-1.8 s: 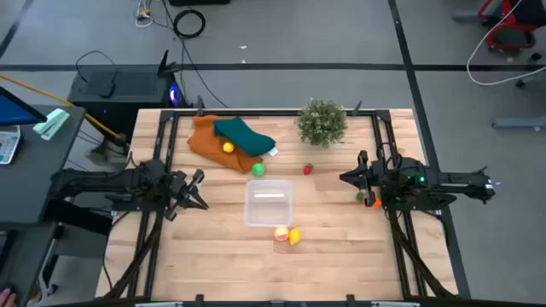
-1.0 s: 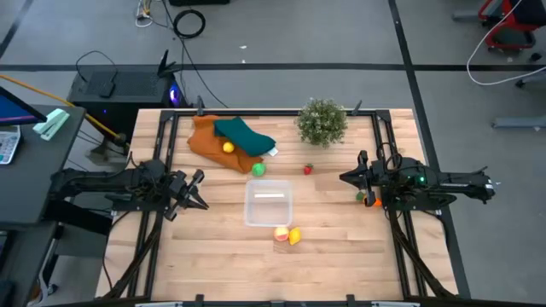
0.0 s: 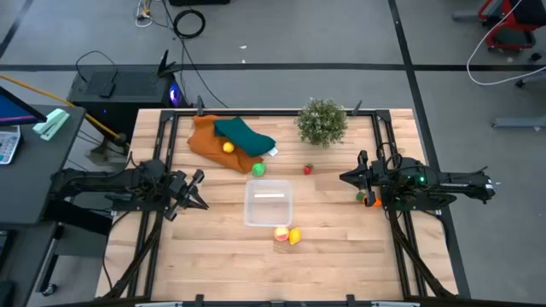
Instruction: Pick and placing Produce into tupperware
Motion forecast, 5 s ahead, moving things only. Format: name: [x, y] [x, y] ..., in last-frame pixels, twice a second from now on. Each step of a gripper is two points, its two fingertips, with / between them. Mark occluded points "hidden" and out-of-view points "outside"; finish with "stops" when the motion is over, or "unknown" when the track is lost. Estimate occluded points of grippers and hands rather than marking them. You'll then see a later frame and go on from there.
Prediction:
robot's left gripper: [208, 208]/[207, 209] [208, 208]/[207, 209] [208, 208]/[207, 209] [208, 208]/[207, 209] [208, 207]/[207, 209] [209, 206]/[208, 208] [211, 193]/[210, 194] [187, 176]/[186, 178] [158, 164]/[158, 164] [176, 139]/[176, 140] [187, 126]/[186, 127]
robot's right gripper: [339, 178]/[339, 178] [339, 178]/[339, 178] [339, 178]/[339, 178] [339, 178]/[339, 178] [339, 178]/[339, 178] [339, 178]/[339, 178] [341, 176]/[341, 176] [353, 166]/[353, 166] [359, 145]/[359, 145] [363, 142]/[363, 142] [373, 127]/[371, 126]

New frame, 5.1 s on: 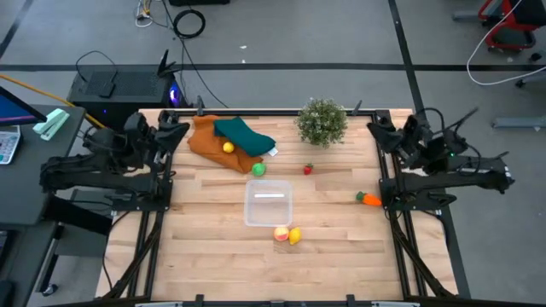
robot's left gripper: [192, 125]/[191, 127] [206, 123]/[207, 124] [223, 140]/[227, 143] [221, 144]/[231, 151] [225, 140]/[235, 146] [227, 150]/[239, 154] [218, 139]/[234, 144] [218, 138]/[234, 142] [220, 146]/[236, 151] stops
robot's right gripper: [367, 126]/[365, 124] [344, 120]/[344, 116] [329, 109]/[330, 105] [316, 119]/[317, 116] [315, 122]/[317, 119] [316, 130]/[318, 126] [317, 132]/[318, 129] [314, 134]/[316, 130] [310, 136]/[312, 133] stops

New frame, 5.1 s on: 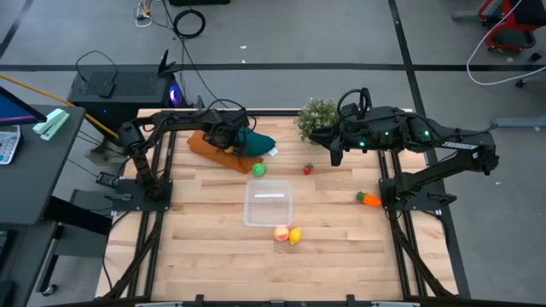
yellow lemon: [229, 148] [229, 148] [229, 148] [236, 150] [243, 154] [264, 167] [276, 207] [277, 213] [277, 210] [277, 212] [278, 217]
robot's left gripper: [224, 147]/[238, 153] [226, 147]/[238, 152] [226, 148]/[235, 152] [227, 145]/[236, 149] [235, 153]/[243, 157] [261, 169]/[267, 175] [272, 190]/[277, 197] [272, 194]/[276, 200] stops

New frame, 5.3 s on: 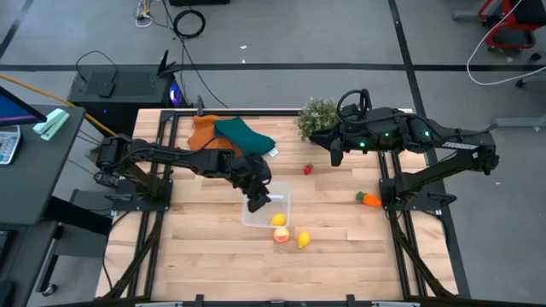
yellow lemon: [304, 240] [305, 241] [309, 243] [314, 247] [318, 251] [321, 255] [324, 259] [326, 266] [328, 274] [329, 280] hidden
robot's left gripper: [268, 193]/[270, 200] [284, 155]/[285, 164] [282, 133]/[282, 138] [252, 132]/[252, 134] [222, 135]/[222, 136] [219, 147]/[218, 147] [220, 161]/[220, 162] [221, 166]/[221, 167] stops
robot's right gripper: [310, 137]/[312, 134] [314, 140]/[316, 137] [316, 136]/[318, 133] [317, 134]/[320, 131] [322, 141]/[325, 138] [322, 172]/[325, 170] [324, 220]/[326, 218] [331, 255]/[332, 252] [330, 279]/[328, 273] [334, 286]/[329, 270] [344, 299]/[336, 276]

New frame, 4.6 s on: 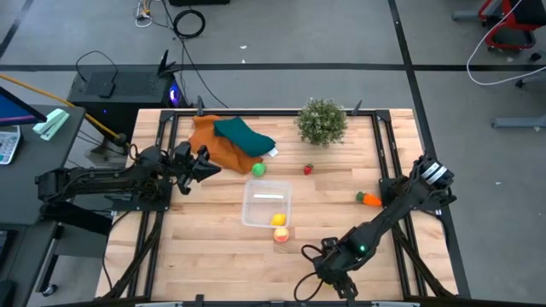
robot's right gripper: [335, 288]/[329, 270] [344, 299]/[337, 276] [335, 297]/[331, 276] [330, 284]/[329, 275] [328, 252]/[327, 243] [309, 211]/[309, 202] [280, 186]/[280, 177] [268, 192]/[268, 182] [266, 197]/[266, 188] [265, 200]/[265, 191] [268, 203]/[269, 195]

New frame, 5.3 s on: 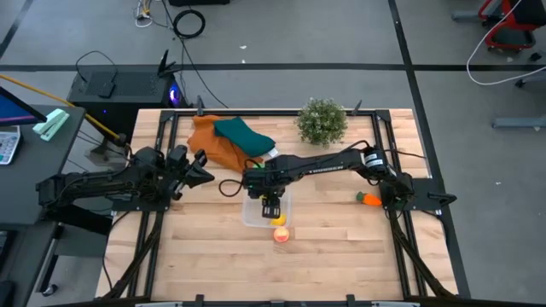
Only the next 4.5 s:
yellow lemon: [267, 200] [267, 201] [266, 201] [266, 201] [268, 202] [271, 203] [273, 204] [276, 204] [279, 200] [280, 199]
robot's right gripper: [268, 204]/[269, 196] [270, 206]/[271, 198] [269, 208]/[270, 200] [268, 208]/[269, 200] [274, 211]/[275, 203] [271, 213]/[273, 203] [274, 210]/[276, 199] [284, 201]/[286, 190] [320, 206]/[323, 195] [357, 207]/[360, 197]

